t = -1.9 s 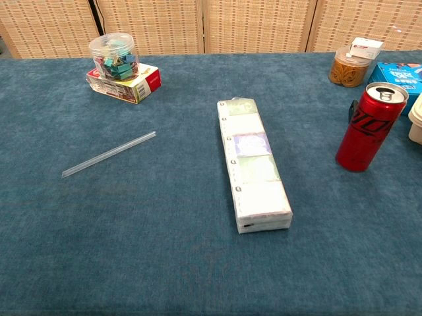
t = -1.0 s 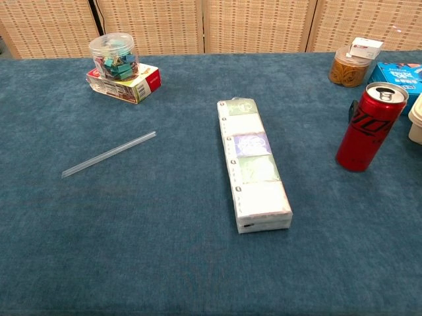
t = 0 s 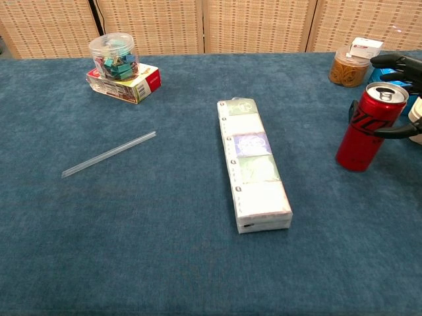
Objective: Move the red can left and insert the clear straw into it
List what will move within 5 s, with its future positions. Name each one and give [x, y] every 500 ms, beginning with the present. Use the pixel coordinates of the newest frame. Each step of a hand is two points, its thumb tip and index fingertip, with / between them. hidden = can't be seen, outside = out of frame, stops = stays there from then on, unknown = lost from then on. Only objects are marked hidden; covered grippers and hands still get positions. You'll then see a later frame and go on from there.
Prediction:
red soda can: [371, 128] [372, 126] [369, 124] [315, 90] [221, 101] [190, 136] [195, 145] [191, 145] stops
right robot hand: [375, 132]/[371, 61] [368, 121]/[361, 83] [362, 112]/[353, 96] [306, 77]/[296, 62] [206, 94]/[194, 69] [174, 133]/[163, 108] [185, 147]/[170, 116] [205, 147]/[180, 84] [291, 95]/[274, 14] [394, 52]/[396, 0] outside

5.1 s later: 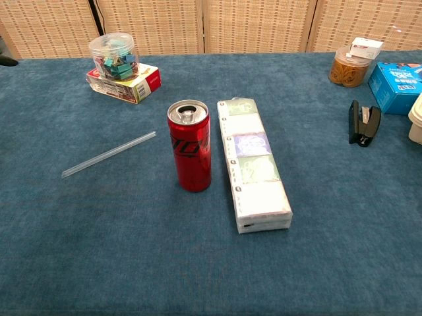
clear plastic straw: [109, 154] [109, 154] [109, 154] [109, 154] [109, 154] [109, 154] [109, 154] [107, 151] [106, 145] stops
left robot hand: [0, 138]/[17, 63] [28, 151]/[59, 74] [44, 155]/[71, 82] [70, 151]/[87, 84] [100, 153]/[117, 102] [107, 162]/[121, 112] [95, 170]/[108, 120] [84, 164]/[97, 115] [76, 151]/[89, 104] [115, 138]/[125, 105] [135, 138]/[140, 118]

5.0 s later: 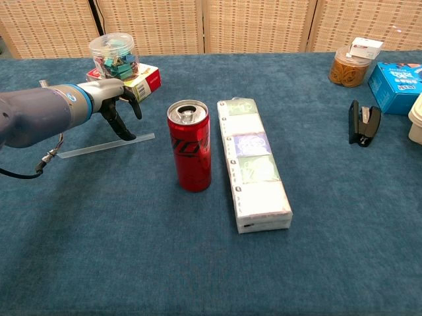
clear plastic straw: [106, 145] [106, 145] [106, 145] [106, 145] [107, 143] [106, 142] [110, 131] [126, 94] [119, 53] [119, 31] [133, 31]
left robot hand: [135, 138]/[140, 118] [140, 140]/[145, 124] [143, 143]/[147, 131] [144, 144]/[148, 132] [144, 144]/[145, 136] [142, 145]/[144, 136] [141, 128]/[142, 119] [132, 79]/[134, 71] [106, 20]/[108, 12] [95, 2]/[101, 0] [106, 0]/[115, 0]

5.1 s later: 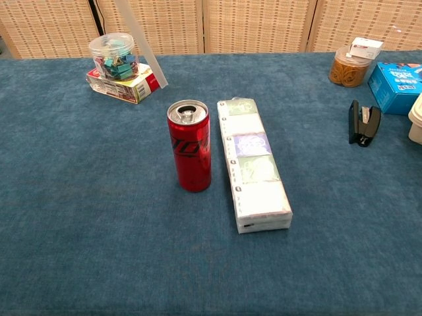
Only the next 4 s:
clear plastic straw: [136, 32] [158, 39] [163, 41] [166, 49] [169, 59] [174, 76] [180, 102] [186, 129] [186, 129]
left robot hand: [109, 0]/[119, 0] [132, 0]/[142, 0] [136, 0]/[147, 0] [136, 0]/[148, 0] [144, 2]/[155, 0] [157, 24]/[164, 13] [167, 48]/[179, 29] [158, 41]/[181, 19] [134, 7]/[158, 0]

